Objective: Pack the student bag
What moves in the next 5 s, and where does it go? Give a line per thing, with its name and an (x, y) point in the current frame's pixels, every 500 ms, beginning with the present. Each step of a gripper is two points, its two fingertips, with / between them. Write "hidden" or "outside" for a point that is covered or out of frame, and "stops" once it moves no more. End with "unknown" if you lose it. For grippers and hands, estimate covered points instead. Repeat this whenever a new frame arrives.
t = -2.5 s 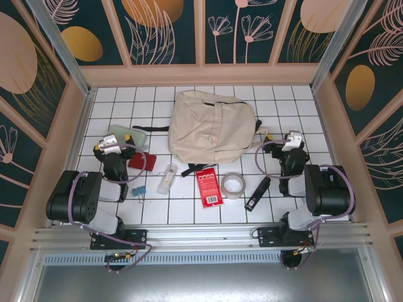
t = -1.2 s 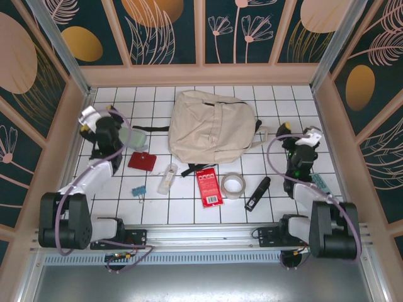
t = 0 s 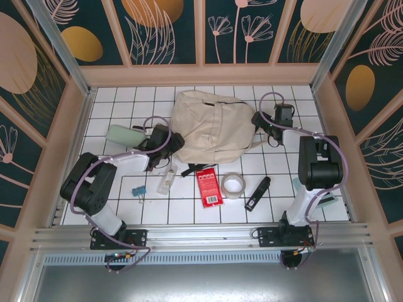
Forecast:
beige backpack: (212, 128) (212, 121) (212, 114) (203, 124) stops
robot's left gripper: (169, 147)/(180, 140) (178, 143)/(179, 143) (180, 102)/(180, 102) (169, 97)/(184, 92) (173, 93)/(192, 90) (211, 124)/(225, 127) (212, 139)/(225, 146) (207, 145)/(221, 155) (212, 145)/(220, 153) (215, 145)/(215, 146) (215, 124)/(216, 125)
robot's right gripper: (256, 118)/(270, 126) (260, 125)/(260, 125) (247, 124)/(248, 125) (198, 141)/(204, 142) (222, 127)/(235, 131) (253, 124)/(263, 130) (251, 127)/(261, 133) (248, 126)/(258, 133) stops

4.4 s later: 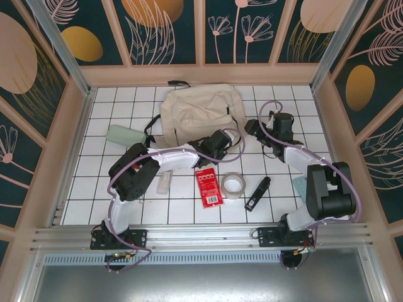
beige backpack: (203, 121) (203, 122) (204, 123) (204, 125) (204, 126) (204, 126) (205, 128) (205, 129) (201, 126) (198, 120) (196, 122)
robot's left gripper: (215, 147)/(215, 147) (215, 125)/(215, 126) (212, 136)/(217, 140) (198, 124)/(209, 128) (204, 131)/(214, 135) (205, 129)/(216, 132) (213, 118)/(220, 118) (221, 113)/(229, 112) (219, 112)/(225, 110) (218, 111)/(224, 109) (206, 120)/(215, 118)
robot's right gripper: (247, 125)/(258, 132) (247, 124)/(258, 131) (242, 122)/(250, 126) (232, 113)/(239, 114) (231, 120)/(237, 120) (236, 121)/(236, 121) (237, 125)/(237, 125) (235, 128)/(235, 128) (231, 133)/(231, 133) (219, 145)/(219, 145) (224, 138)/(232, 140)

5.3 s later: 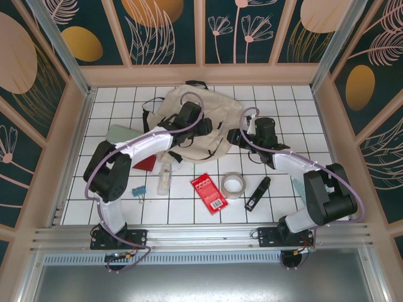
beige backpack: (195, 123) (195, 123) (195, 123) (194, 122) (193, 124) (201, 122) (204, 123) (205, 124) (205, 124) (205, 125) (208, 128)
robot's left gripper: (198, 127)/(208, 125) (207, 148)/(215, 149) (209, 151)/(209, 151) (211, 150)/(212, 150) (214, 146)/(215, 146) (189, 145)/(190, 145) (187, 143)/(187, 143) (200, 142)/(201, 142) (201, 142)/(202, 142) (206, 144)/(206, 144) (195, 140)/(196, 140)
robot's right gripper: (229, 134)/(237, 136) (229, 133)/(238, 136) (228, 136)/(238, 139) (223, 134)/(232, 139) (227, 136)/(227, 136) (241, 132)/(241, 132) (239, 123)/(246, 128) (208, 145)/(216, 149) (206, 145)/(212, 149) (204, 142)/(206, 145) (221, 132)/(221, 132)

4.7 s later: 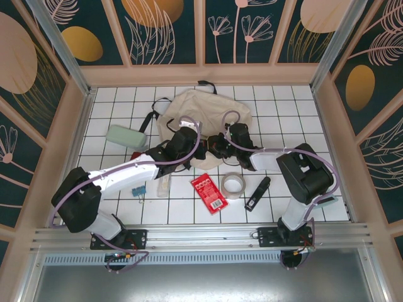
beige backpack: (205, 126) (211, 129) (213, 132) (213, 132) (213, 132) (213, 132) (213, 132) (213, 132) (215, 133) stops
robot's left gripper: (205, 143)/(206, 143) (190, 138)/(190, 138) (176, 133)/(176, 133) (178, 130)/(179, 130) (179, 130)/(180, 130) (177, 128)/(177, 127) (170, 121)/(171, 121) (173, 110)/(173, 110) (163, 114)/(168, 111) (167, 110)/(177, 107) (200, 132)/(212, 138)
robot's right gripper: (206, 142)/(206, 142) (229, 131)/(229, 131) (247, 130)/(247, 130) (213, 128)/(223, 129) (193, 138)/(203, 133) (194, 136)/(194, 136) (201, 134)/(201, 133) (208, 126)/(209, 126) (206, 127)/(211, 124) (220, 130)/(233, 126) (254, 132)/(268, 136)

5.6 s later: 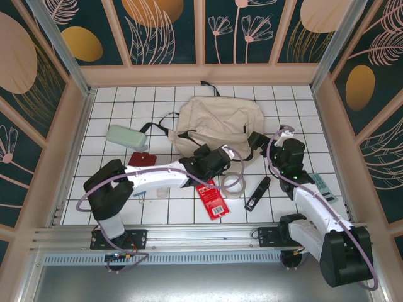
beige backpack: (217, 133) (217, 133) (217, 133) (217, 133) (215, 130) (199, 118) (198, 120) (205, 121) (209, 122) stops
robot's left gripper: (206, 149)/(216, 163) (210, 137)/(220, 151) (215, 138)/(222, 151) (220, 136)/(221, 137) (207, 90)/(208, 91) (198, 76)/(199, 76) (200, 81)/(201, 81) (207, 85)/(207, 85) (213, 87)/(213, 88) (213, 90)/(214, 90) (214, 91)/(215, 91)
robot's right gripper: (253, 133)/(269, 139) (252, 137)/(268, 143) (252, 137)/(268, 142) (253, 137)/(269, 143) (248, 141)/(263, 148) (230, 121)/(245, 127) (230, 109)/(246, 116) (242, 107)/(259, 115) (247, 142)/(263, 150) (254, 178)/(268, 187) (261, 187)/(269, 193)

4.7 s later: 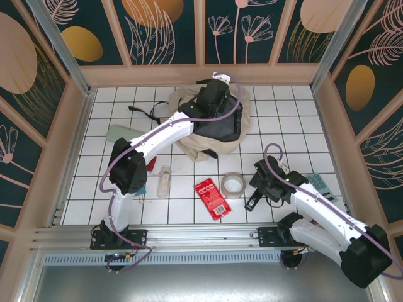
black stapler: (258, 194) (259, 195) (247, 177) (234, 158) (237, 139) (239, 122) (222, 126) (215, 123) (213, 121) (214, 129) (214, 131)
robot's left gripper: (214, 90)/(214, 91) (214, 90)/(215, 91) (214, 91)/(215, 91) (215, 89)/(215, 89) (214, 90)/(214, 90) (214, 87)/(214, 88) (220, 83)/(221, 83) (222, 84)/(222, 85) stops
robot's right gripper: (257, 182)/(270, 191) (262, 185)/(268, 190) (262, 169)/(266, 172) (242, 140)/(246, 142) (245, 124)/(248, 126) (255, 103)/(257, 106) (240, 110)/(242, 113) (219, 105)/(222, 108) (223, 107)/(227, 111) (219, 117)/(228, 128) (223, 115)/(236, 127)

